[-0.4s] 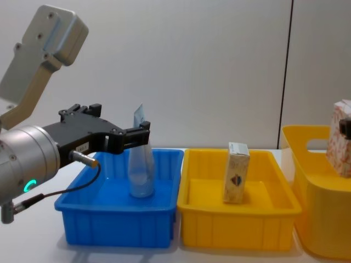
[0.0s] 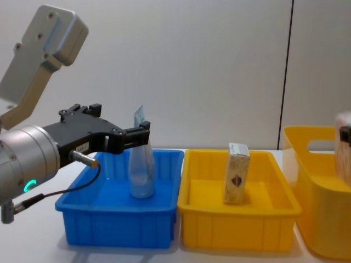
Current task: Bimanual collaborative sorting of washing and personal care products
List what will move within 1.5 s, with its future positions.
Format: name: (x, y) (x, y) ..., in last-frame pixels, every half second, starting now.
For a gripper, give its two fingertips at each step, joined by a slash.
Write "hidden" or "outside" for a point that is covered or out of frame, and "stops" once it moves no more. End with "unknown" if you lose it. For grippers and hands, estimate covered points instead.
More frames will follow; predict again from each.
pink and white patterned box: (347, 150) (344, 190) stops
right gripper: (341, 134)/(350, 133) (332, 140)/(350, 139) (324, 126)/(350, 125) (318, 87)/(350, 88)

